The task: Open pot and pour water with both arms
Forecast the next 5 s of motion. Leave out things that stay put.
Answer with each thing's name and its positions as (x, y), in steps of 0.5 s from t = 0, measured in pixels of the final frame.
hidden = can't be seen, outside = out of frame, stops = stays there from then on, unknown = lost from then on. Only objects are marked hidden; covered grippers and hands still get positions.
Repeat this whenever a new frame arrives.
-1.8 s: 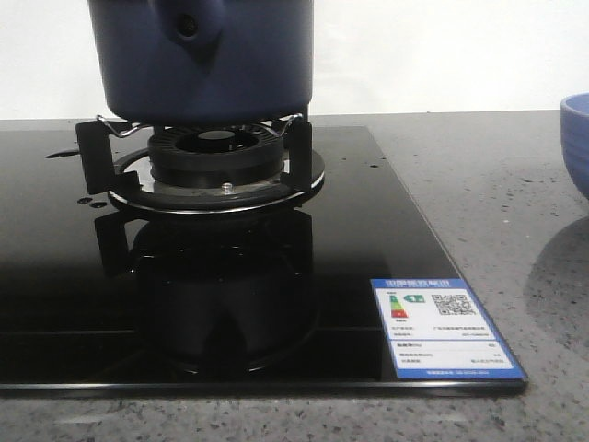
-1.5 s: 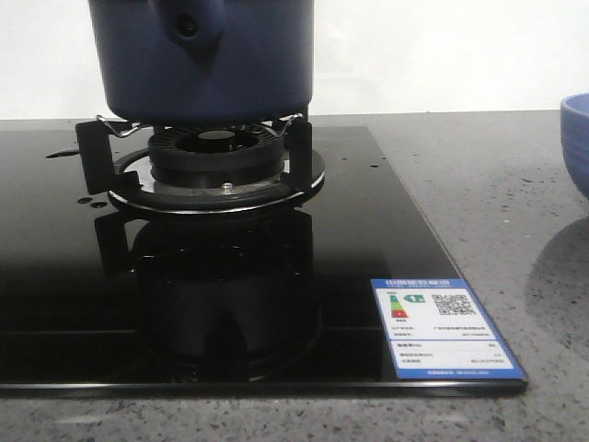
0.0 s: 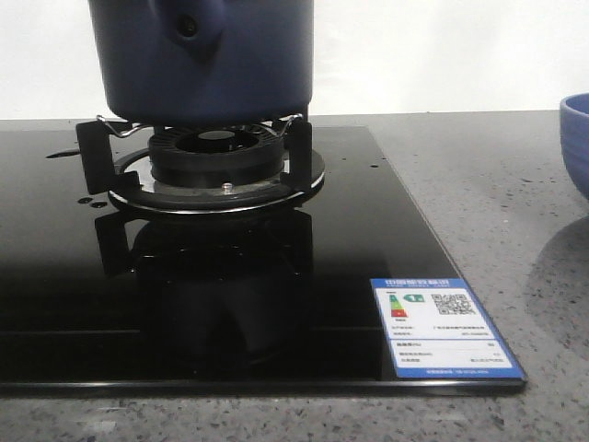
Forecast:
light blue bowl: (576, 145) (576, 145) (576, 145) (569, 102) (563, 68) hidden hidden hidden hidden hidden hidden

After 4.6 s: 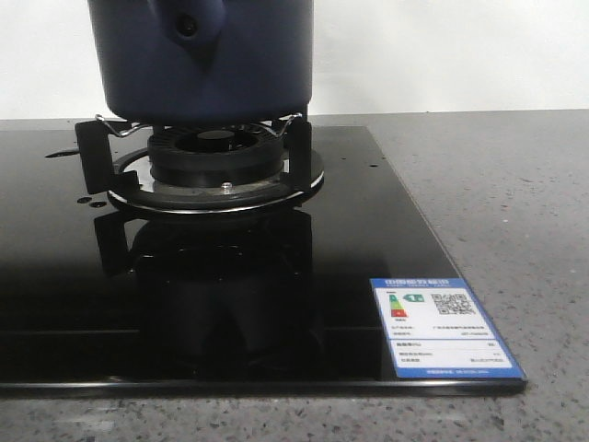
light blue bowl: hidden hidden hidden hidden hidden (550, 34) (552, 60) (555, 104) (558, 147) stops

